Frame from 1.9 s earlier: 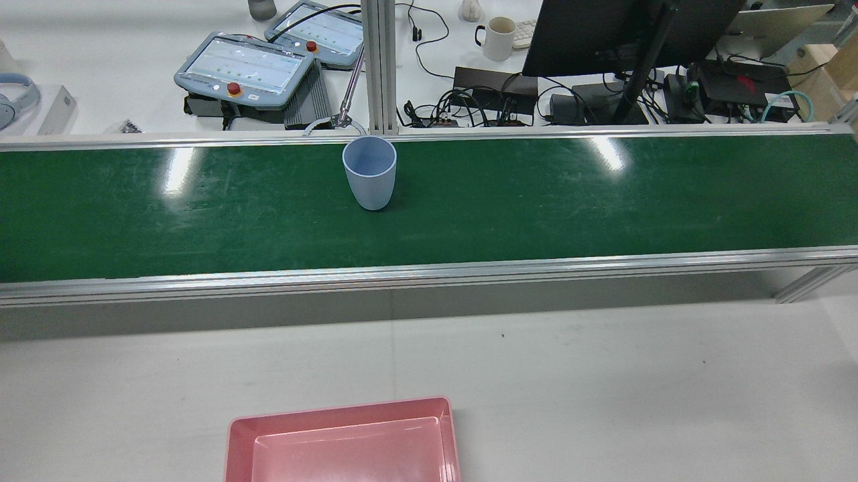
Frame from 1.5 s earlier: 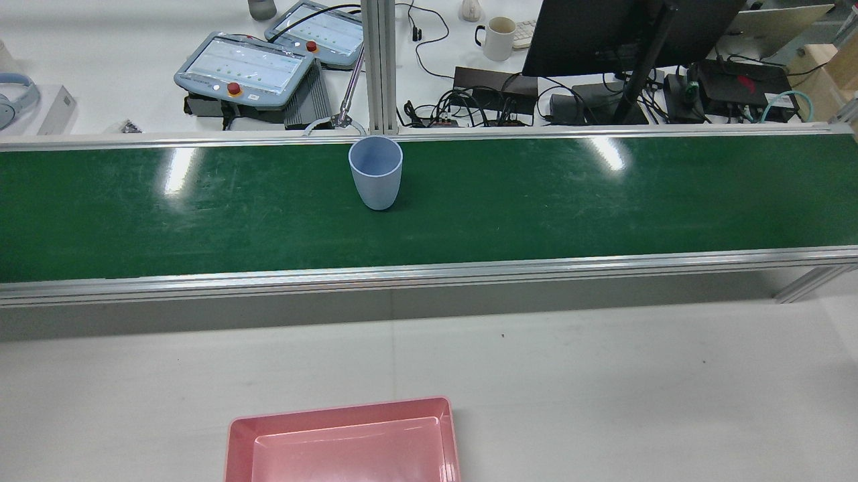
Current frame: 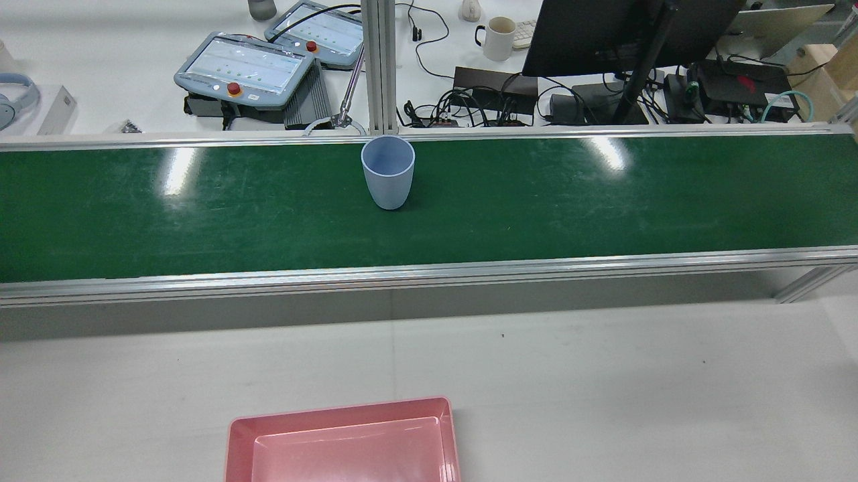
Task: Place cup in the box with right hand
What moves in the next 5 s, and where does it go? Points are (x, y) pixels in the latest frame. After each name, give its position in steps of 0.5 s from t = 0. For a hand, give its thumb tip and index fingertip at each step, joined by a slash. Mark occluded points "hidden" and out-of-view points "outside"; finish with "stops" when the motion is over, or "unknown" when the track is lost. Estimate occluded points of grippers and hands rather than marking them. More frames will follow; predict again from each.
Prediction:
light blue plastic cup: (389, 170) (392, 170) (396, 170) (400, 170) (402, 170) (405, 170) (409, 170) (412, 170) (417, 170) (420, 170) (425, 169)

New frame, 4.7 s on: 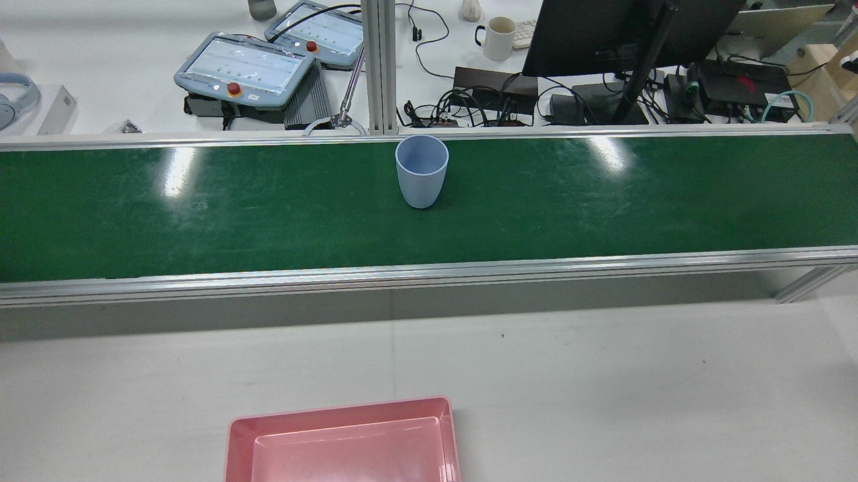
light blue plastic cup: (421, 170) (427, 169) (431, 169) (434, 169) (438, 169) (443, 169) (446, 169) (449, 169) (453, 169) (458, 169) (461, 169)
white and black robot hand: (857, 76)/(842, 66) (848, 80)/(825, 73) (831, 74)/(795, 62) (787, 68)/(747, 50) (717, 104)/(678, 75) (595, 150)/(575, 115) (565, 147)/(545, 118) (546, 153)/(536, 123) (539, 168)/(528, 127) (555, 157)/(528, 131) (534, 170)/(528, 123)

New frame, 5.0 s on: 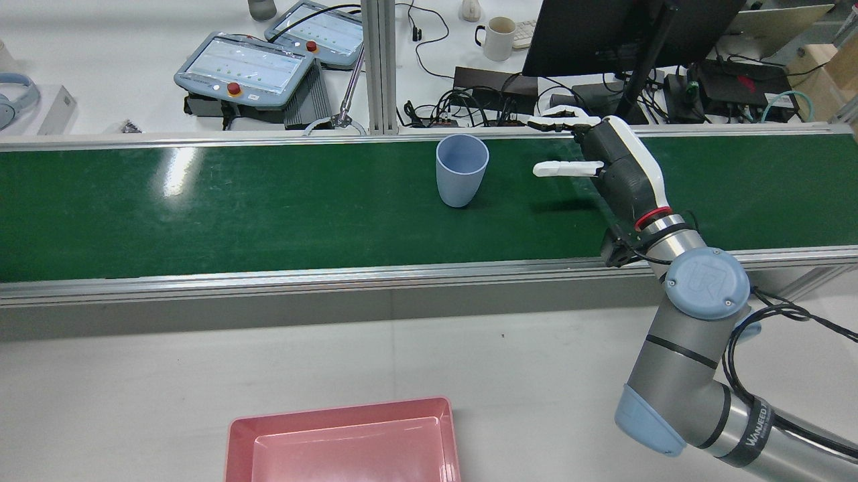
light blue plastic cup: (461, 169) (465, 169) (467, 169) (471, 169) (476, 169) (479, 169) (483, 169) (486, 169) (489, 169) (493, 169) (498, 169)
white and black robot hand: (534, 170)/(528, 123) (534, 177)/(527, 128) (535, 178)/(525, 131) (533, 175)/(524, 128) (521, 175)/(511, 127) (513, 176)/(505, 128) (506, 182)/(498, 130) (500, 184)/(491, 131) (493, 186)/(483, 132) stops

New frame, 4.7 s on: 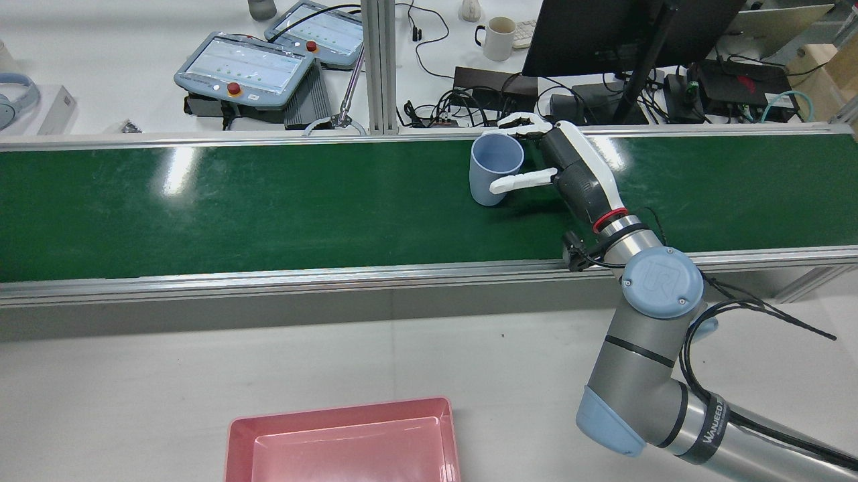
light blue plastic cup: (495, 169) (499, 169) (499, 168) (500, 167) (500, 165) (492, 163) (444, 214) (391, 318) (365, 404) (364, 441) (361, 457)
white and black robot hand: (491, 189)/(480, 135) (490, 191)/(480, 137) (494, 198)/(483, 138) (498, 205)/(487, 138) (501, 211)/(489, 138) (492, 210)/(479, 134) (447, 266)/(426, 182) (403, 368)/(368, 283) (385, 449)/(341, 368) (391, 477)/(339, 405) (405, 453)/(353, 402)

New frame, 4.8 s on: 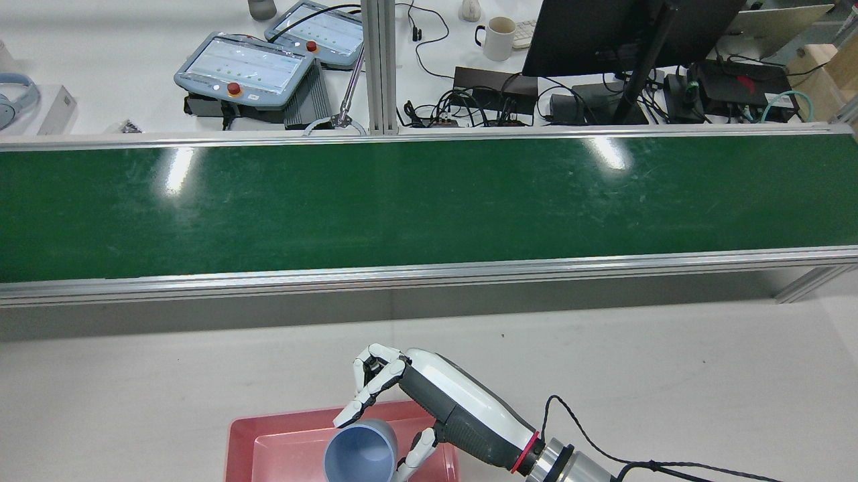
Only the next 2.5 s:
white and black robot hand: (395, 481)/(335, 424) (418, 415)/(376, 374) (440, 349)/(418, 324) (510, 250)/(489, 232) (616, 149)/(598, 152) (704, 84)/(692, 103)

